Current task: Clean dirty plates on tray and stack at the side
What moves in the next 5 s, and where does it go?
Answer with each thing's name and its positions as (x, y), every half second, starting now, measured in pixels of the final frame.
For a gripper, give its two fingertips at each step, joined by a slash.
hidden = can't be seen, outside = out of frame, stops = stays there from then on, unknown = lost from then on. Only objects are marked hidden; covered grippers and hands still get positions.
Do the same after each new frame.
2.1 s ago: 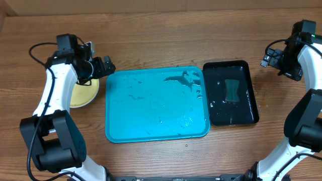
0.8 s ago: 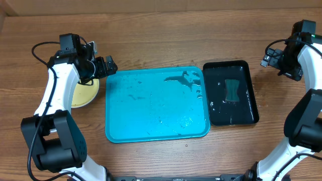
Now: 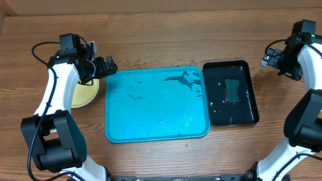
robot's left gripper: (97, 75)/(117, 68) (97, 75)/(117, 68) (97, 75)/(117, 68) (97, 75)/(117, 68) (97, 75)/(117, 68) (97, 75)/(117, 68) (97, 75)/(117, 68) (97, 75)/(117, 68) (112, 60)/(136, 60) (96, 79)/(127, 83) (96, 107)/(125, 112)
robot's right gripper: (263, 67)/(287, 76) (243, 45)/(275, 47) (273, 71)/(315, 69) (254, 94)/(290, 86) (241, 101)/(270, 93) (231, 105)/(256, 101) stops

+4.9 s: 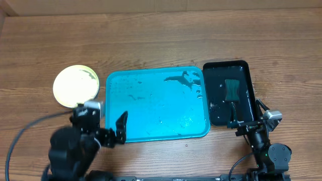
robot's left gripper: (97, 107)/(126, 112) (78, 101)/(114, 110) (79, 98)/(111, 101) (88, 107)/(115, 106) stops

